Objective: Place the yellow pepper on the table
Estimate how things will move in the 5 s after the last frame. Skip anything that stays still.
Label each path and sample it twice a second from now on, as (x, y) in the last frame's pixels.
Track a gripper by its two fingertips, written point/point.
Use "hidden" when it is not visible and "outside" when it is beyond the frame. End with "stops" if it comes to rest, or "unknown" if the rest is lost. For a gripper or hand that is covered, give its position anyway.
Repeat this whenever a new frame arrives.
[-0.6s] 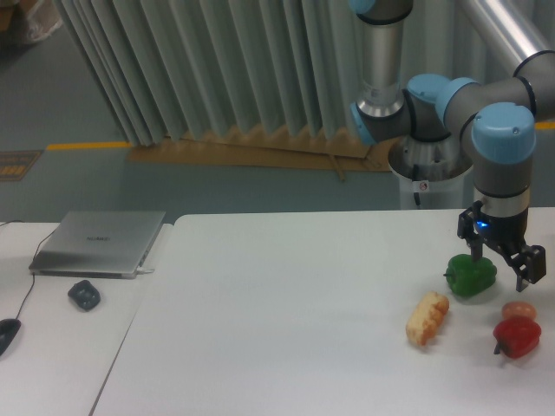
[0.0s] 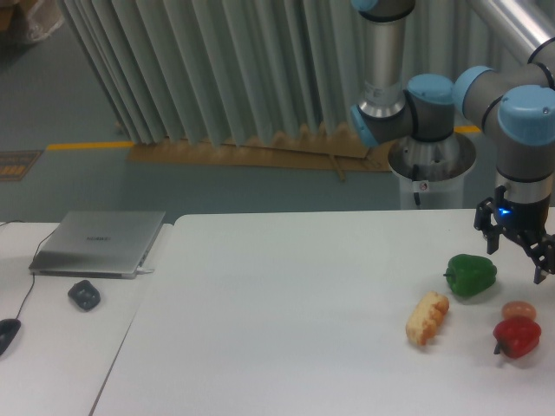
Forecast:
gripper: (540, 279)/(496, 253) (542, 277)/(497, 252) outside/(529, 245) outside outside outside outside outside outside outside outside

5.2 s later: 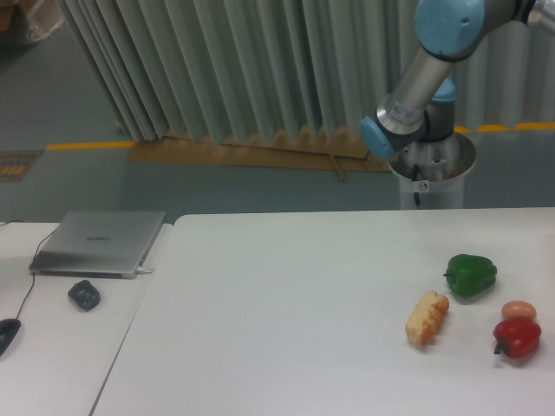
yellow bell pepper: hidden hidden hidden (493, 310) (473, 322) (471, 333) (472, 339) stops
gripper: outside outside outside/(537, 295) (510, 313)/(484, 303) (489, 325)/(465, 316) (491, 335)/(467, 326) (504, 342)/(457, 324) (509, 331)/(461, 314) (537, 294)/(509, 257) (526, 294)/(494, 259) outside/(521, 232)

